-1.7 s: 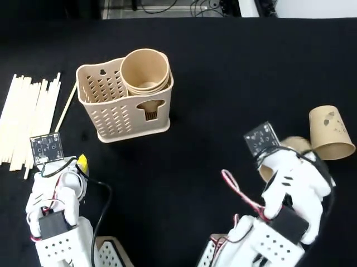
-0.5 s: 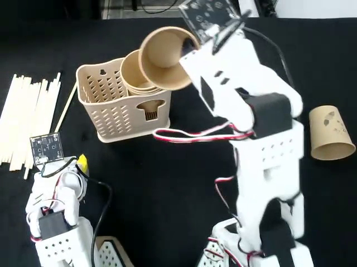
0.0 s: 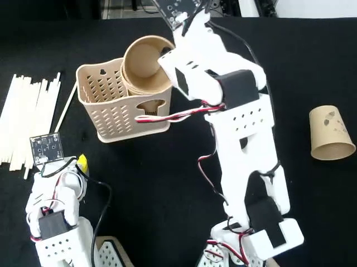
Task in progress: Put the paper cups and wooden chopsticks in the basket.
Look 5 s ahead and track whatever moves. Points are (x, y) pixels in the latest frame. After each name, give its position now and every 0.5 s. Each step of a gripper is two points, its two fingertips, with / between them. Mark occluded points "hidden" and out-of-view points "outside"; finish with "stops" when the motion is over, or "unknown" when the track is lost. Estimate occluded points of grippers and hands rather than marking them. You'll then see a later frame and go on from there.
brown paper cup: (149, 65) (144, 66) (139, 68) (137, 68) (138, 67) (140, 69) (142, 71) (144, 73) stops
right gripper: (166, 51)/(173, 49) (160, 42)/(174, 44) (154, 33)/(174, 40) (146, 44)/(169, 46) (138, 69)/(162, 60) (196, 98)/(219, 91) (254, 128)/(276, 122) (312, 157)/(332, 153) (322, 153)/(341, 148) (332, 149)/(349, 142) (341, 143)/(350, 139)

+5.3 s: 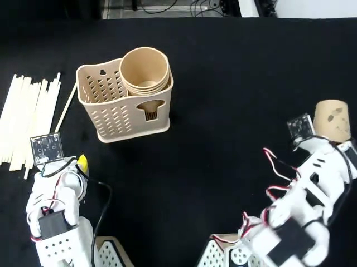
brown paper cup: (332, 127) (284, 109) (228, 80) (184, 71) (162, 70) (147, 72) (148, 71) (146, 69) (143, 67) (144, 71) (144, 71)
right gripper: (343, 141)/(349, 138) (297, 121)/(303, 119) (251, 98)/(257, 95) (210, 78)/(216, 75) (185, 69)/(192, 66) (170, 70)/(176, 67) (169, 66)/(176, 63) (159, 49)/(168, 48) (137, 33)/(158, 37) (173, 38)/(193, 42) (238, 70)/(254, 70)

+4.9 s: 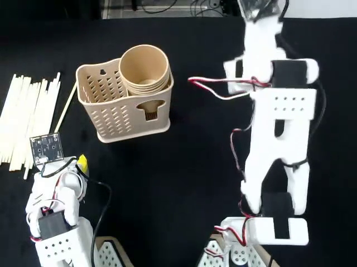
left gripper: (78, 156)/(83, 155) (78, 156)/(83, 155) (78, 156)/(83, 155) (57, 143)/(70, 141) (38, 107)/(59, 105) (44, 95)/(61, 92) (48, 97)/(66, 95) (53, 98)/(71, 97) (59, 100)/(68, 98) (41, 87)/(48, 86) (23, 75)/(29, 74)
right gripper: (240, 61)/(257, 62) (230, 103)/(242, 102) (228, 119)/(237, 118) (228, 123)/(235, 122) stops

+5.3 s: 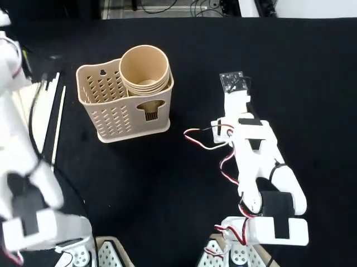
wooden chopstick: (17, 97) (29, 89) (39, 60) (58, 58) (93, 72) (118, 81) stops
left gripper: (12, 68)/(17, 67) (8, 53)/(13, 50) (8, 35)/(15, 31) (32, 33)/(40, 29) (53, 49)/(70, 45) (35, 77)/(60, 72) (28, 94)/(47, 92) (45, 99)/(63, 98) (49, 103)/(65, 102) (51, 102)/(63, 101) (53, 100)/(61, 99)

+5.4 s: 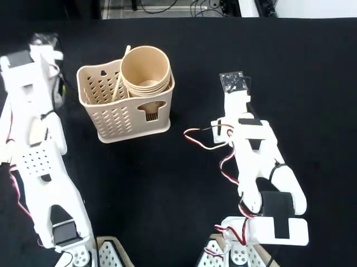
wooden chopstick: hidden (27, 101) (49, 74) (74, 52) (86, 74) (94, 88) stops
left gripper: (55, 99)/(59, 98) (29, 79)/(33, 78) (38, 49)/(43, 47) (56, 29)/(62, 27) (67, 56)/(79, 53) (44, 75)/(71, 69) (31, 102)/(55, 99) (39, 104)/(60, 102) (41, 105)/(59, 103) (47, 109)/(62, 108) (53, 107)/(61, 106)

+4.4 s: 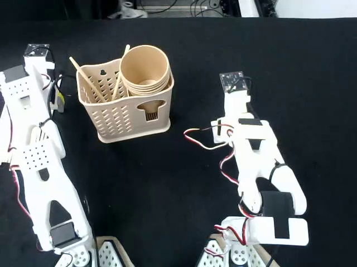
wooden chopstick: (49, 117) hidden (45, 114) (32, 103) (20, 93) (18, 97) (40, 86) (67, 71) (105, 127) (126, 123) (170, 133)
left gripper: (45, 109)/(61, 108) (54, 108)/(63, 107) (47, 103)/(51, 102) (33, 90)/(37, 89) (15, 71)/(18, 69) (2, 53)/(4, 50) (26, 53)/(30, 51) (58, 59)/(65, 56) (77, 62)/(82, 61) (79, 67)/(85, 66) (80, 86)/(93, 83)

